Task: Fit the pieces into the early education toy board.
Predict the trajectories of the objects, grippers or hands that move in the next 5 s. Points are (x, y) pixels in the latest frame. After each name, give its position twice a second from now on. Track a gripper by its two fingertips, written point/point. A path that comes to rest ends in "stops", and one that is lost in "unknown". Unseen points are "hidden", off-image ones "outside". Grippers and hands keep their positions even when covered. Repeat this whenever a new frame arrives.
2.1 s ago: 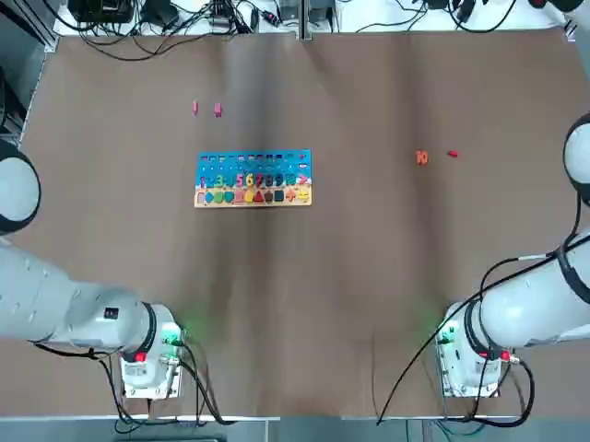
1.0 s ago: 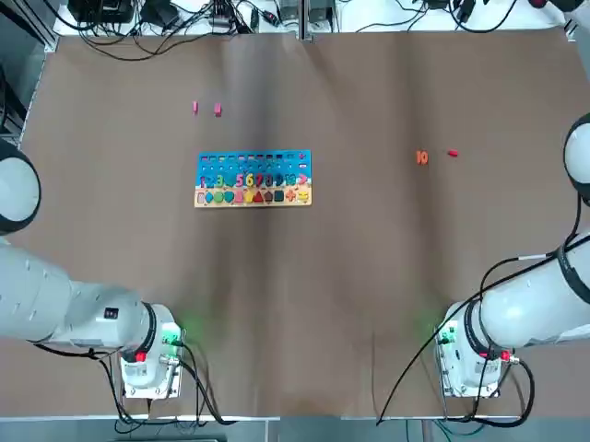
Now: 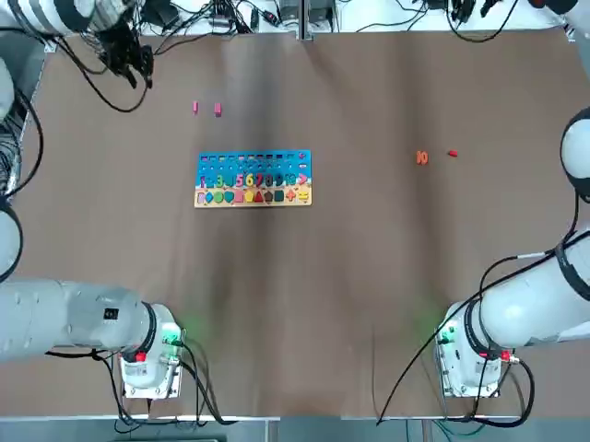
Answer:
blue number and shape puzzle board: (254, 179) (254, 179) (254, 179) (254, 179) (254, 179) (254, 179) (263, 177) (273, 176) (289, 173) (307, 174) (321, 175)
left gripper: (135, 87)/(150, 87) (161, 117)/(167, 114) (179, 145)/(184, 142) (187, 164)/(192, 161) (188, 175)/(193, 172) (190, 181)/(195, 179) (202, 179)/(206, 177) (214, 178)/(218, 175) (230, 174)/(235, 171) (248, 176)/(253, 173) (262, 178)/(267, 175)
right gripper: (455, 24)/(483, 16) (460, 39)/(490, 36) (478, 54)/(508, 56) (454, 73)/(483, 75) (426, 95)/(452, 95) (411, 124)/(434, 125) (412, 135)/(433, 136) (413, 146)/(431, 146) (413, 153)/(431, 153) stops

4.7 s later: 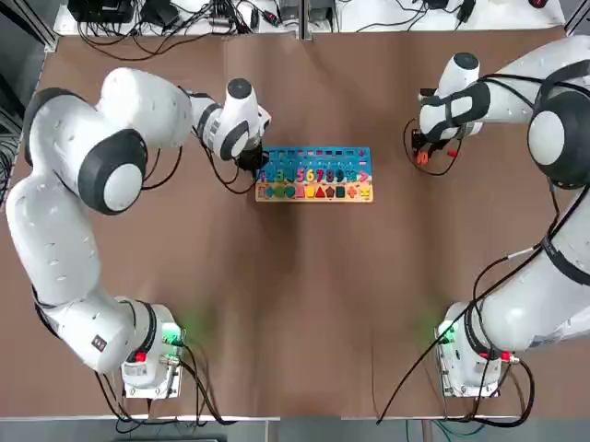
blue number and shape puzzle board: (314, 174) (325, 175) (336, 176) stops
left gripper: (255, 177)/(260, 174) (266, 178)/(271, 176) (276, 180)/(282, 177) (258, 148)/(264, 145) (224, 105)/(231, 101) (194, 80)/(203, 78) (185, 84)/(197, 82) (188, 95)/(201, 93) (199, 103)/(212, 101) (204, 108)/(217, 106) (207, 112)/(219, 110)

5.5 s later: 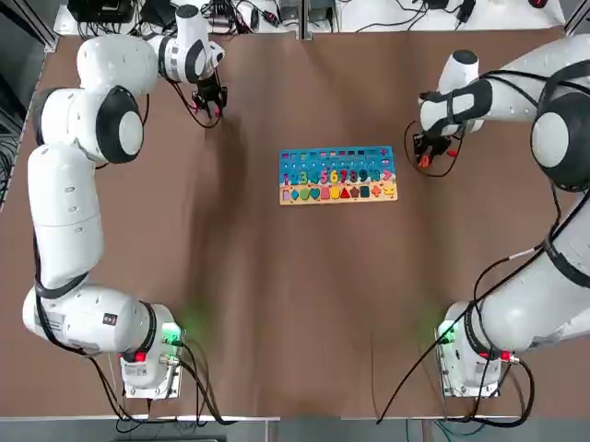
orange number 10 piece: (423, 161) (403, 159) (384, 159) (371, 165) (373, 169) (374, 172) stops
pink rectangle piece: (218, 110) (217, 110) (216, 110) (216, 108) (213, 100) (222, 107) (240, 122) (262, 142) (278, 163) (283, 182) (284, 195)
left gripper: (209, 117)/(221, 114) (211, 114)/(221, 113) (212, 112)/(221, 111) (212, 109)/(220, 108) (209, 101)/(218, 100) (217, 108)/(226, 107) (235, 124)/(245, 123) (257, 144)/(267, 142) (274, 164)/(284, 162) (278, 183)/(289, 181) (280, 196)/(290, 194)
right gripper: (418, 161)/(431, 160) (398, 159)/(411, 158) (378, 158)/(391, 158) (366, 164)/(378, 164) (367, 168)/(380, 168) (369, 171)/(381, 171) stops

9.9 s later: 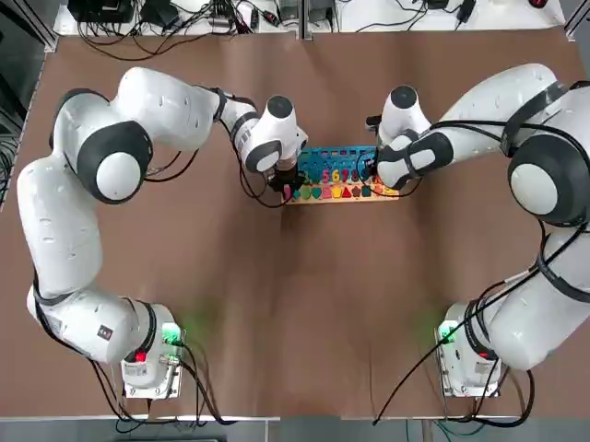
left gripper: (282, 192)/(293, 191) (281, 192)/(293, 190) (281, 191)/(293, 189) (281, 188)/(294, 186) (277, 180)/(290, 178) (262, 152)/(273, 151) (241, 116)/(252, 114) (229, 95)/(240, 93) (218, 75)/(228, 73) (204, 87)/(214, 85) (193, 101)/(204, 99)

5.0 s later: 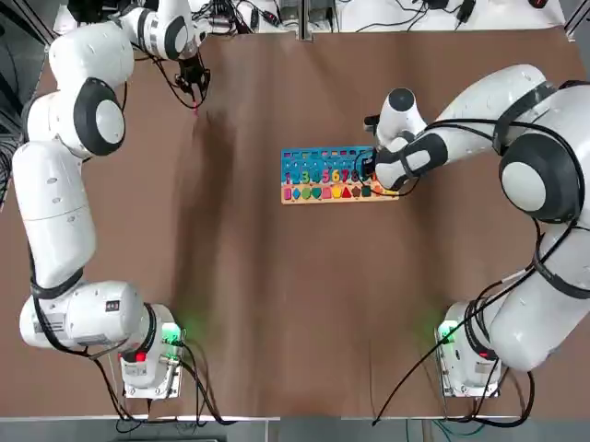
thin pink number 1 piece: (195, 108) (195, 108) (195, 108) (195, 108) (195, 108) (195, 108) (196, 108) (207, 110) (235, 131) (269, 165) (280, 174)
left gripper: (193, 101)/(204, 99) (192, 108)/(203, 106) (191, 107)/(202, 106) (190, 107)/(201, 105) (191, 109)/(200, 107) (192, 110)/(200, 108) (193, 110)/(200, 109) (204, 112)/(210, 110) (233, 134)/(238, 132) (266, 168)/(272, 166) (277, 176)/(283, 174)
right gripper: (367, 175)/(383, 175) (367, 175)/(383, 175) (367, 173)/(386, 173) (384, 161)/(405, 162) (412, 143)/(435, 145) (440, 125)/(465, 128) (446, 134)/(466, 136) (445, 144)/(462, 147) (446, 149)/(462, 152) (449, 152)/(462, 155) (450, 153)/(460, 157)

